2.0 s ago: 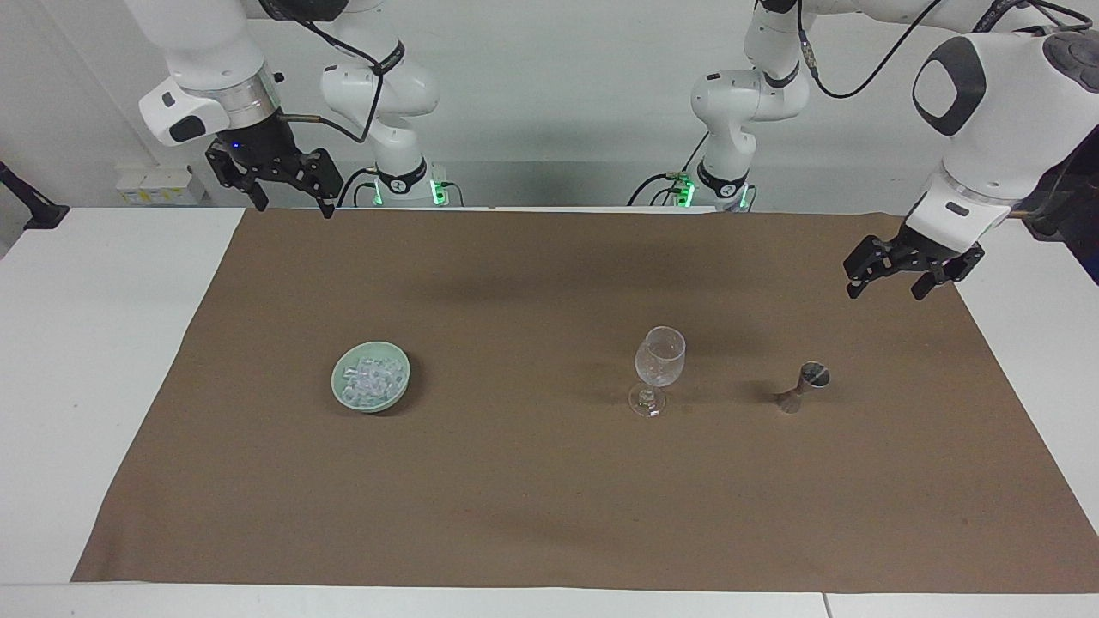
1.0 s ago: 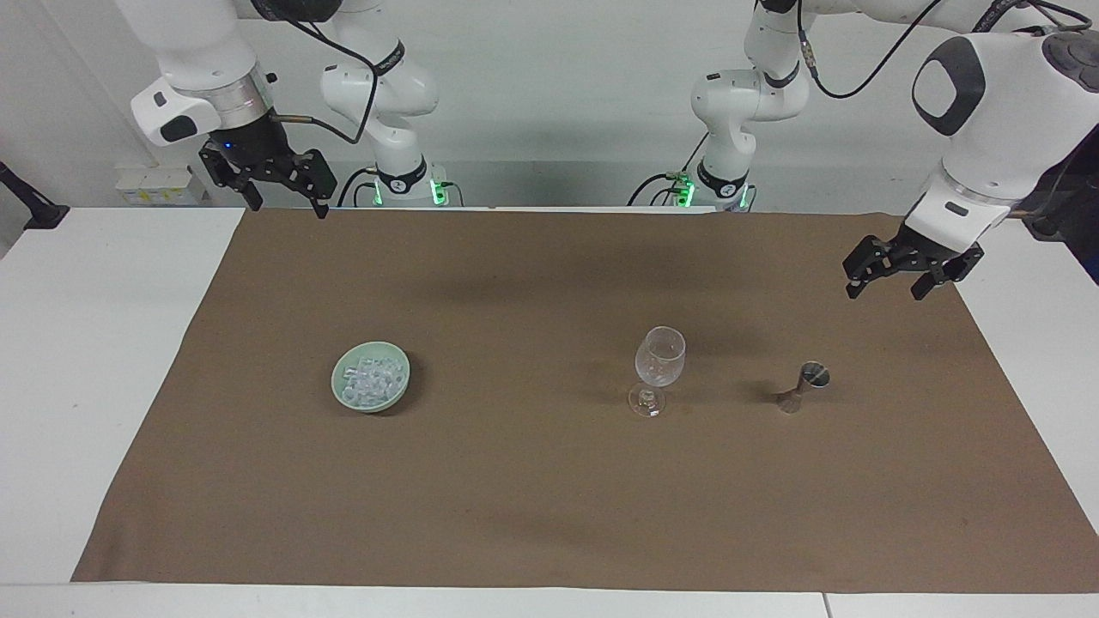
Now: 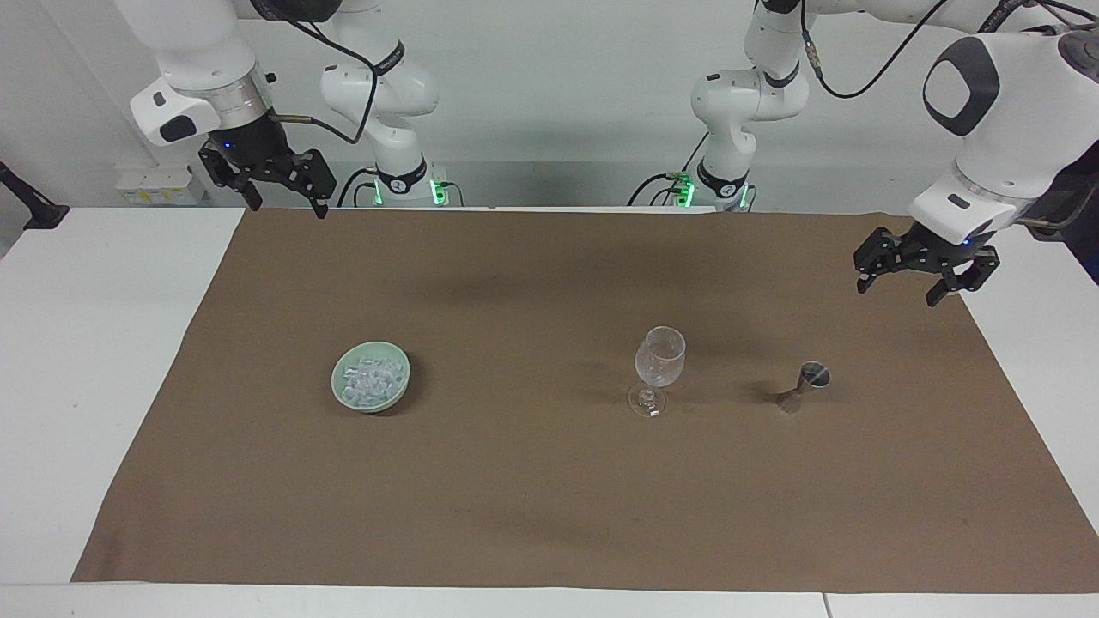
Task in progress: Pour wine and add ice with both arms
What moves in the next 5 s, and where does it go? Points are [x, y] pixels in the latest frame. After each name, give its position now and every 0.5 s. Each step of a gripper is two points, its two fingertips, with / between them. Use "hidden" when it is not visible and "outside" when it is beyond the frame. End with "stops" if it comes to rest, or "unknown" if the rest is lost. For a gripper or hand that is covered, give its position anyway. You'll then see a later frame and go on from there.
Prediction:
robot's left gripper: [864, 289]/[927, 300] [871, 292]/[933, 313] [901, 313]/[950, 352] [899, 344]/[934, 391] [853, 353]/[876, 400] [816, 368]/[833, 415] [810, 371]/[831, 416] [796, 374]/[814, 415] [794, 381]/[806, 408] [795, 387]/[802, 402] [794, 388]/[799, 397]

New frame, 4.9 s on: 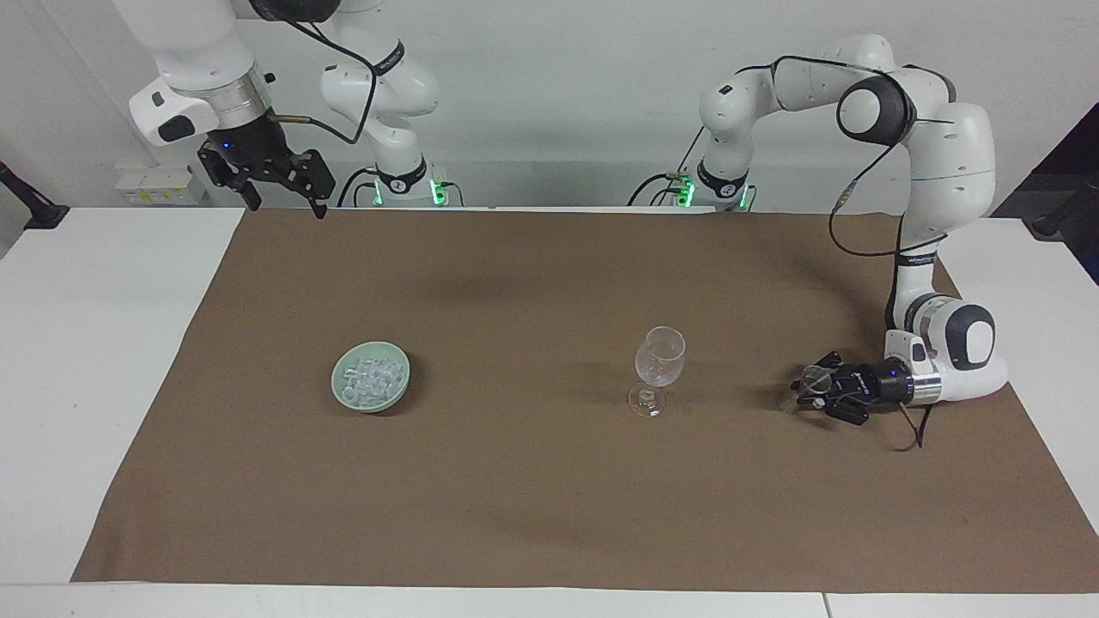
metal jigger: [804, 388] [802, 383] [812, 361] [746, 338] [730, 338] [716, 340] stops
robot's left gripper: [795, 388]/[799, 398] [800, 375]/[804, 386] [782, 342]/[785, 353] [729, 339]/[731, 350] [718, 336]/[719, 347] stops

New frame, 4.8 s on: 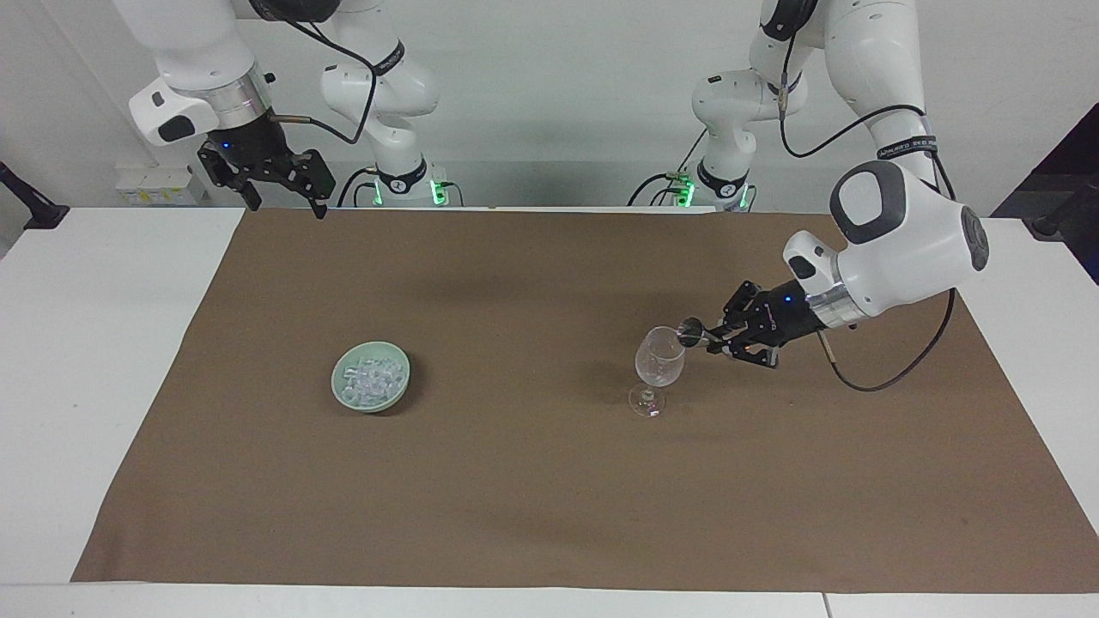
metal jigger: [711, 338] [711, 337] [711, 336] [712, 335] [710, 334] [707, 331] [707, 330] [710, 328] [709, 324] [713, 326] [781, 339]
robot's left gripper: [710, 339]/[712, 351] [713, 335]/[715, 346] [716, 333]/[719, 345] [713, 333]/[716, 344] [712, 331]/[715, 342] [708, 329]/[711, 339] [712, 330]/[715, 340] [705, 327]/[709, 336] [710, 322]/[715, 332] [743, 326]/[748, 337] [780, 340]/[783, 352]
robot's right gripper: [259, 206]/[320, 213] [259, 206]/[320, 213] [259, 206]/[320, 213] [259, 206]/[321, 213] [259, 206]/[321, 213] [259, 206]/[321, 213] [259, 206]/[321, 213] [259, 206]/[321, 213] [252, 208]/[314, 216] [258, 248]/[319, 254] [292, 319]/[347, 324]

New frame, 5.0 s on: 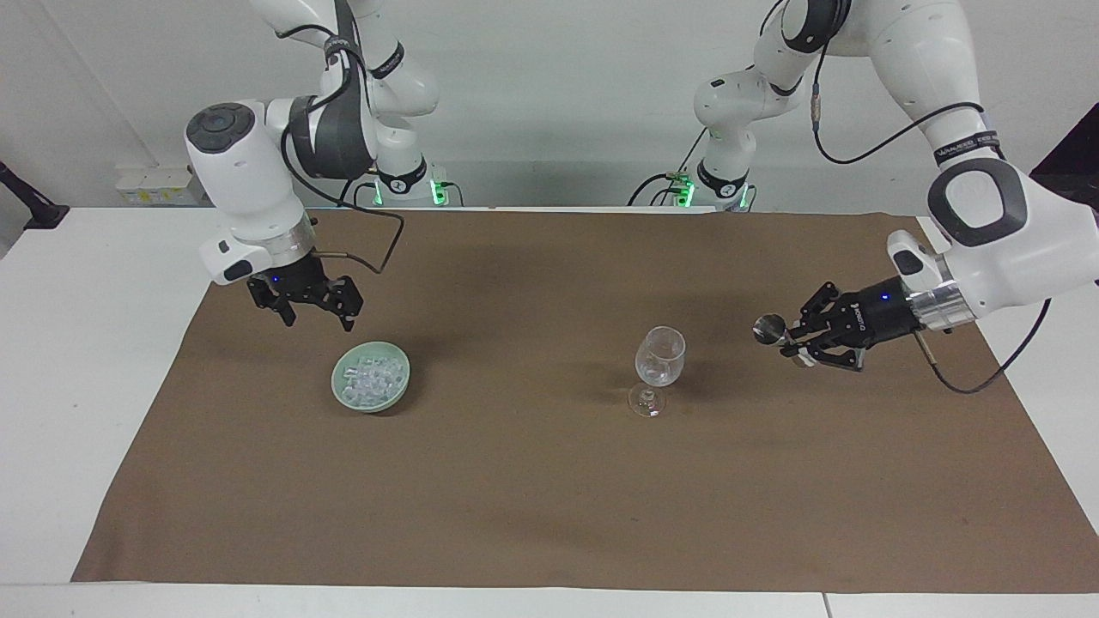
metal jigger: [783, 340] [806, 356] [828, 368] [841, 373] [842, 376] [848, 383] [852, 400] [847, 412] stops
ice cube: [364, 374] [364, 374] [364, 374] [364, 374] [364, 375] [358, 372] [347, 362] [390, 312] [458, 292] [508, 293] [550, 294]
robot's left gripper: [781, 341]/[784, 352] [803, 361]/[806, 371] [828, 370]/[833, 380] [838, 373]/[843, 383] [835, 375]/[840, 385] [840, 382]/[846, 392] [840, 408]/[847, 418] [838, 415]/[845, 425] [841, 414]/[854, 432] [851, 399]/[874, 429] [882, 347]/[901, 381]
robot's right gripper: [293, 321]/[348, 326] [328, 357]/[381, 359] [332, 373]/[380, 374] [344, 375]/[385, 375] [353, 379]/[377, 379] [353, 382]/[366, 382] [335, 350]/[350, 352] [378, 308]/[392, 309] [449, 292]/[463, 291] [515, 291]/[527, 292] [574, 293]/[586, 295]

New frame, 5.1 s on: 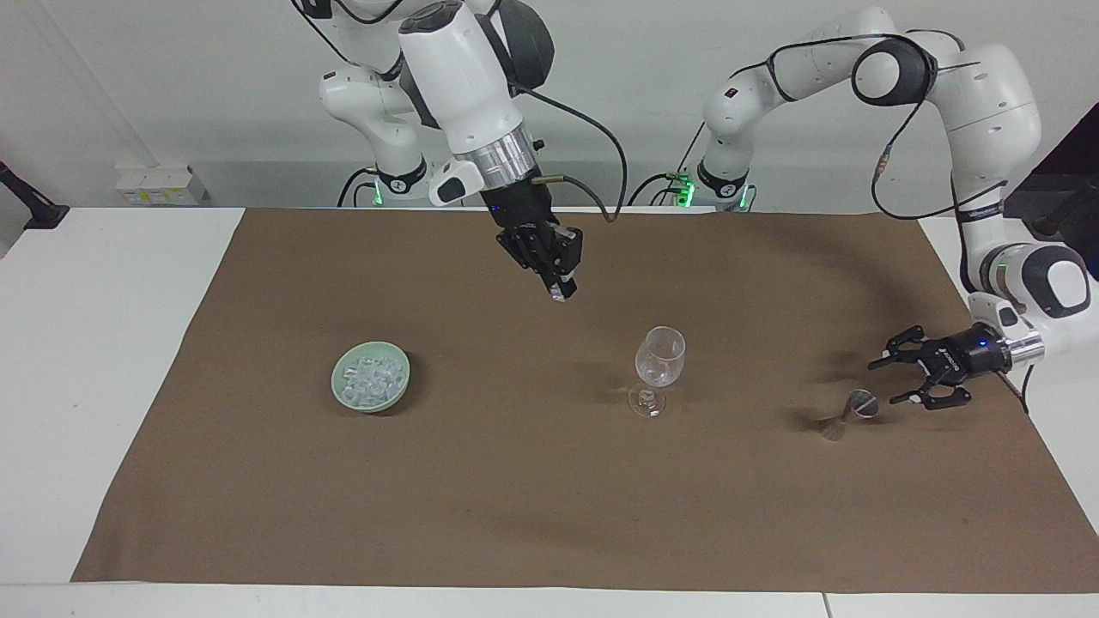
ice cube: [558, 294] [599, 295] [620, 297] [652, 316] [656, 325] [662, 331] [665, 333] [665, 333] [659, 362] stops
robot's left gripper: [883, 337]/[902, 372] [853, 281]/[878, 318] [826, 264]/[866, 291] [842, 249]/[896, 256] [854, 239]/[912, 237] [850, 237]/[911, 235] [837, 237]/[900, 237] [852, 237]/[915, 238] [850, 237]/[914, 239] [865, 247]/[930, 248] [864, 249]/[927, 251]
robot's right gripper: [580, 293]/[591, 295] [599, 292]/[611, 294] [640, 293]/[652, 295] [651, 312]/[664, 314] [662, 328]/[675, 330] [662, 333]/[675, 334] [661, 333]/[675, 334] [659, 332]/[679, 334] [651, 330]/[680, 332] [543, 288]/[597, 294] [389, 233]/[446, 245]

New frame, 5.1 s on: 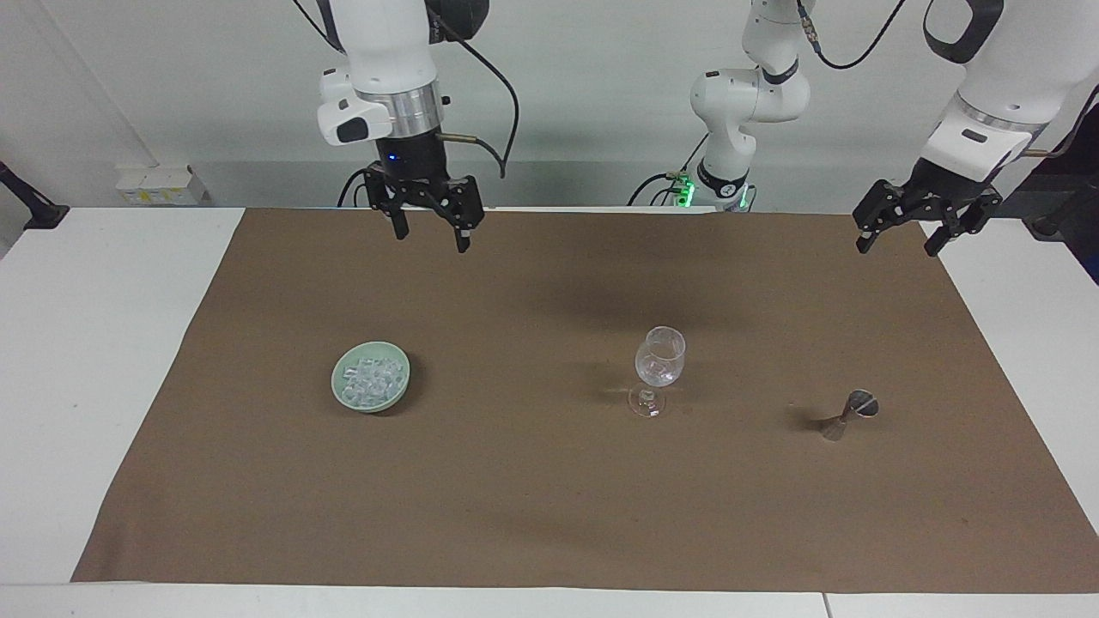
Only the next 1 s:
robot's right gripper: [371, 230]/[428, 243] [298, 208]/[361, 215] [283, 187]/[346, 193]

